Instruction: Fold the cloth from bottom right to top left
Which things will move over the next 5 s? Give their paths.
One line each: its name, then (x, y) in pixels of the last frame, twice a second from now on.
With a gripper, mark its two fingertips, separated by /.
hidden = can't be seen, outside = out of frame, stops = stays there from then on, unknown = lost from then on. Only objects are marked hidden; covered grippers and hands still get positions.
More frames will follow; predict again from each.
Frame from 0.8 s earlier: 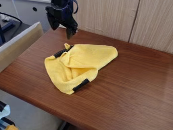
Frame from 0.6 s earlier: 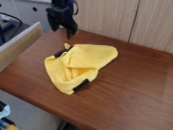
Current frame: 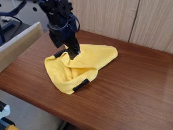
yellow cloth: (77, 65) (77, 65) (77, 65) (77, 64) (77, 64) (82, 58) (84, 54) (82, 52) (79, 50) stops
black robot gripper: (58, 48)/(72, 59) (61, 63)/(73, 79) (67, 76)/(77, 94) (72, 78)/(77, 88) (74, 83)/(76, 87) (77, 64)/(79, 68) (78, 51)/(80, 55) (77, 48)/(79, 51) (76, 45)/(78, 47) (74, 45)/(78, 49) (69, 43)/(81, 52)

